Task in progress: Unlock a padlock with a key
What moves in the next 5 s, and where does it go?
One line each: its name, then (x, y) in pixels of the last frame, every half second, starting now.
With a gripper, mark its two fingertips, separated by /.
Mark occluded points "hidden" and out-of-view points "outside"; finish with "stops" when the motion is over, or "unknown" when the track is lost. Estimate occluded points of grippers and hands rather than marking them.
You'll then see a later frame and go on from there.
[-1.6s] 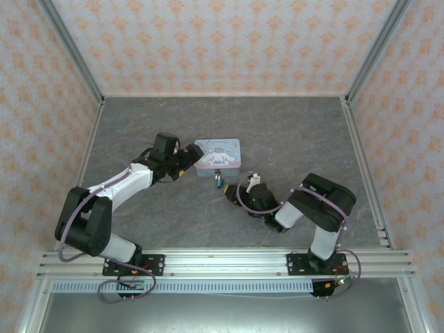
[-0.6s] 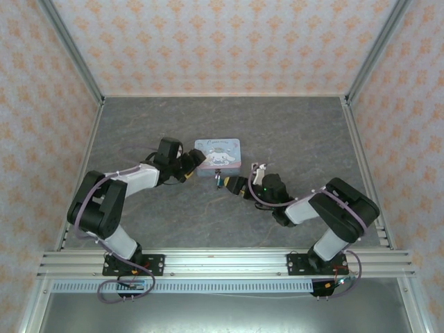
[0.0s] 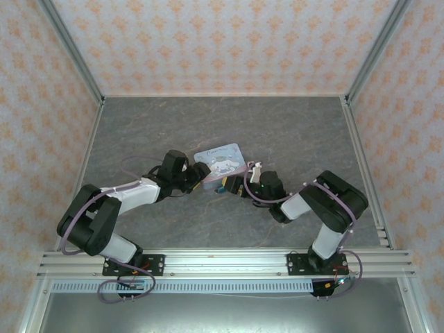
small blue padlock: (221, 189) (221, 189) (221, 189) (221, 189) (221, 189) (222, 188) (223, 188) (224, 187) (227, 185) (231, 185) (235, 189)
small silver key: (216, 191) (216, 191) (216, 191) (217, 192) (217, 193) (218, 193) (219, 192) (221, 192) (225, 191) (231, 190) (234, 194)
robot's left gripper: (200, 182)/(210, 173) (200, 182)/(210, 173) (200, 182)/(210, 173) (200, 182)/(210, 173) (200, 182)/(210, 173) (200, 182)/(210, 173) (200, 182)/(210, 173) (199, 182)/(209, 173) (198, 182)/(209, 173) (190, 185)/(206, 173) (176, 175)/(197, 166)
robot's right gripper: (222, 182)/(232, 180) (222, 185)/(231, 183) (220, 185)/(227, 183) (221, 185)/(226, 184) (223, 185)/(225, 184) (225, 186)/(225, 186) (226, 186)/(226, 185) (228, 184)/(228, 184) (230, 183)/(230, 183) (237, 182)/(237, 182) (239, 183)/(240, 183)

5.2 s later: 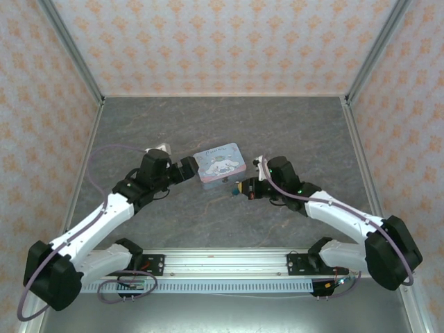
small blue padlock: (235, 191) (232, 201) (229, 212) (225, 223) stops
small silver key: (234, 196) (231, 207) (228, 218) (225, 230) stops
robot's left gripper: (173, 172)/(194, 165) (168, 171)/(190, 165) (164, 172)/(186, 167) (163, 174)/(185, 168) (156, 174)/(179, 168) (133, 158)/(161, 156) (125, 159)/(154, 156) (125, 160)/(152, 156) (129, 157)/(155, 155) (135, 154)/(160, 153) (134, 154)/(158, 153)
robot's right gripper: (239, 186)/(239, 186) (228, 211)/(229, 211) (224, 216)/(224, 216) (224, 215)/(227, 213) (234, 190)/(241, 185) (268, 170)/(284, 164) (294, 160)/(322, 158) (304, 161)/(330, 165) (301, 155)/(326, 157) (298, 153)/(322, 154) (299, 152)/(323, 153)

